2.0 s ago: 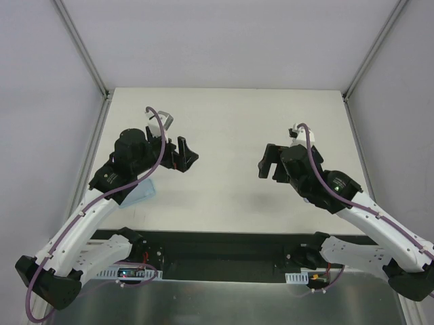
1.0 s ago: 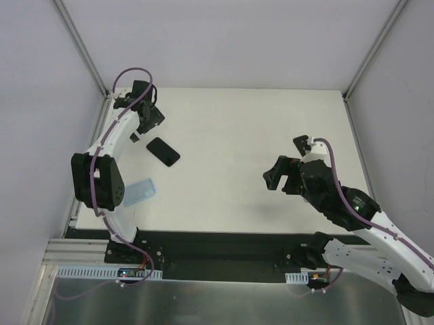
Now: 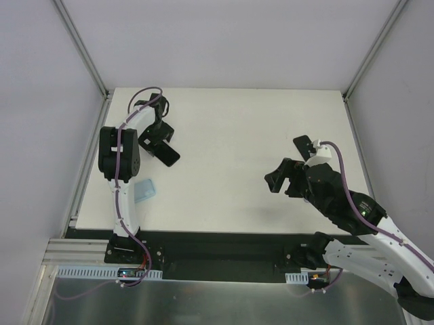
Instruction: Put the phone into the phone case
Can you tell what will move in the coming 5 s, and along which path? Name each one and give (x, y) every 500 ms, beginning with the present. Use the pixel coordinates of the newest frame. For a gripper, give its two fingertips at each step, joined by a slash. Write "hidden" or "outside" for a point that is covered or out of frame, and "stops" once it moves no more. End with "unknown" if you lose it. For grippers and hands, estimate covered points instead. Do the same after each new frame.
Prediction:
black phone: (163, 152) (165, 152) (172, 159) (193, 171) (198, 175) (199, 176) (203, 177) (207, 178) (209, 179) (212, 179) (219, 177)
robot's left gripper: (152, 155)/(167, 142) (156, 154)/(167, 144) (165, 160)/(177, 152) (187, 171)/(201, 163) (192, 173)/(205, 165) (193, 174)/(206, 165) (169, 170)/(186, 156) (127, 188)/(136, 169) (139, 177)/(157, 167) (145, 186)/(159, 183) (158, 190)/(158, 190)
robot's right gripper: (266, 176)/(289, 178) (264, 179)/(288, 181) (239, 166)/(260, 167) (214, 178)/(227, 178) (202, 176)/(209, 177) (203, 178)/(203, 178) (206, 180)/(206, 180) (210, 181)/(210, 181) (212, 183)/(212, 183) (213, 183)/(214, 183) (219, 181)/(220, 181)

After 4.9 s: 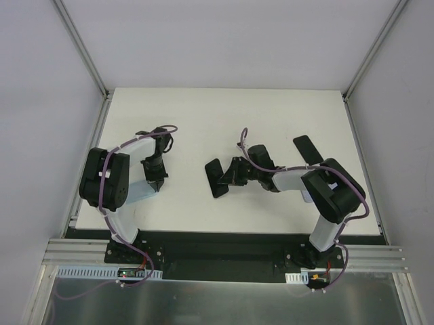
black phone: (217, 178) (234, 170) (248, 172) (253, 175) (252, 176) (241, 178) (222, 179) (214, 181) (207, 182) stops
light blue phone case: (138, 192) (179, 186) (194, 182) (194, 182) (195, 183) (203, 187) (206, 188) stops
robot's left gripper: (157, 190)/(157, 190) (198, 176)/(198, 176) (211, 154)/(223, 140) (173, 162)/(173, 162) (180, 185)/(181, 185) (195, 193)/(195, 193) (187, 177)/(188, 177) (192, 191)/(193, 190) (195, 189)/(196, 189) stops
robot's right gripper: (219, 182)/(219, 182) (236, 174)/(237, 175) (249, 177)/(250, 177) (254, 181)/(254, 181) (255, 181)/(256, 181) (251, 181)/(252, 181) (222, 183)/(223, 183) (212, 185)/(213, 185) (208, 187)/(208, 187) stops

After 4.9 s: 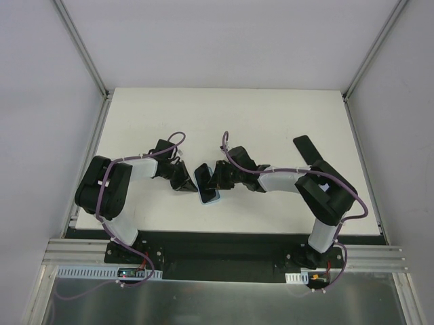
robot's left gripper: (197, 190)/(197, 189) (197, 190)/(197, 189) (193, 188)/(200, 183) (194, 179)/(202, 174) (200, 184)/(206, 180) stops
robot's right gripper: (206, 188)/(207, 188) (207, 187)/(208, 188) (212, 189)/(222, 190) (221, 186)/(225, 186) (220, 191)/(221, 191) (216, 191)/(221, 191) (211, 189)/(219, 190) (213, 186)/(220, 189) (217, 182)/(226, 184) (212, 180)/(221, 182) (214, 179)/(219, 184)

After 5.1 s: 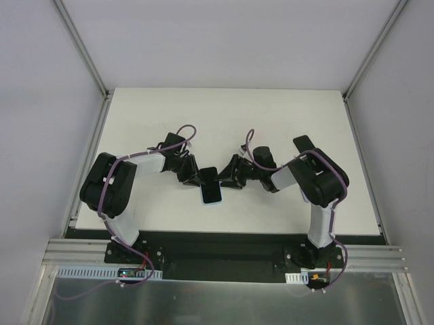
black phone: (210, 185) (210, 185) (210, 185) (209, 185) (215, 185) (219, 184) (221, 181) (221, 165) stops
light blue phone case: (210, 186) (210, 186) (210, 186) (209, 186) (215, 187) (219, 186) (221, 184) (221, 166) stops
robot's left gripper: (202, 184)/(205, 183) (202, 184)/(205, 183) (202, 184)/(205, 183) (203, 184)/(205, 183) (209, 183)/(211, 182) (211, 181)/(212, 180) (207, 179)/(213, 175) (203, 179)/(211, 177) (211, 178)/(214, 178) (215, 179)/(215, 179) (214, 180)/(215, 180)
robot's right gripper: (214, 179)/(219, 184) (214, 177)/(218, 183) (215, 177)/(218, 183) (215, 176)/(217, 182) (210, 177)/(212, 184) (213, 178)/(214, 182) (216, 178)/(217, 180) (216, 162)/(216, 162) (212, 162)/(212, 162) (213, 160)/(213, 162) (218, 152)/(218, 154)

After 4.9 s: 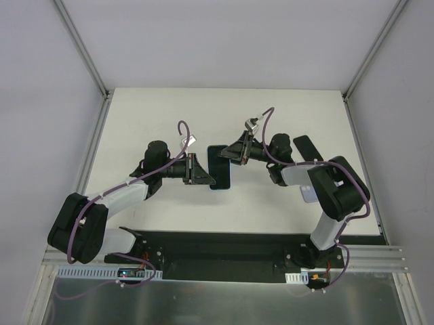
black phone: (219, 167) (220, 171) (219, 178) (217, 181) (217, 180) (218, 180) (218, 174) (219, 171) (220, 169) (215, 174) (212, 181)
light blue phone case: (219, 168) (220, 172) (219, 178) (217, 181) (217, 181) (218, 180) (218, 174) (219, 171) (220, 169) (215, 174) (212, 181)
robot's left gripper: (214, 180)/(215, 180) (206, 177)/(210, 174) (206, 163)/(208, 160) (206, 161)/(207, 161) (203, 162)/(206, 161) (205, 163)/(206, 162) (207, 170)/(210, 168) (216, 173)/(216, 173) (217, 173)/(217, 173) (211, 176)/(211, 176) (208, 183)/(209, 184)
robot's right gripper: (218, 153)/(218, 155) (217, 155)/(217, 156) (213, 168)/(212, 169) (213, 168)/(213, 169) (212, 167)/(212, 168) (212, 167)/(212, 168) (212, 158)/(212, 159) (212, 155)/(212, 156) (219, 145)/(218, 149) (232, 139)/(238, 136) (222, 171)/(224, 165)

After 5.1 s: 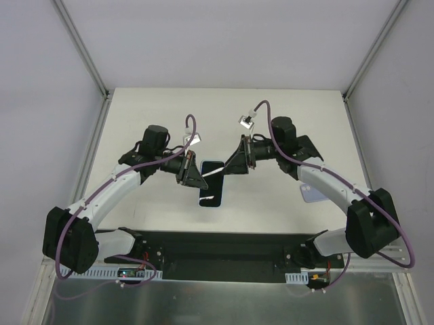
black phone: (212, 183) (212, 184) (212, 185) (212, 184) (205, 172) (193, 149) (186, 147) (180, 147) (177, 148) stops
light blue phone case: (212, 183) (212, 184) (212, 185) (212, 184) (205, 173) (193, 150) (185, 147) (179, 148) (177, 148) stops
robot's left gripper: (208, 184)/(209, 185) (208, 186)/(209, 187) (208, 186)/(209, 187) (208, 186)/(209, 186) (200, 174)/(201, 174) (190, 148)/(192, 148) (178, 152)/(180, 151) (175, 148)/(178, 147) (168, 148)/(173, 147) (160, 133)/(170, 131) (174, 137)/(194, 133)
robot's right gripper: (221, 172)/(223, 166) (218, 170)/(219, 167) (217, 167)/(217, 167) (217, 167)/(217, 166) (230, 158)/(244, 159) (241, 171)/(258, 171) (247, 180)/(265, 178) (250, 180)/(268, 178) (258, 173)/(278, 173) (260, 170)/(281, 171) (269, 153)/(292, 148)

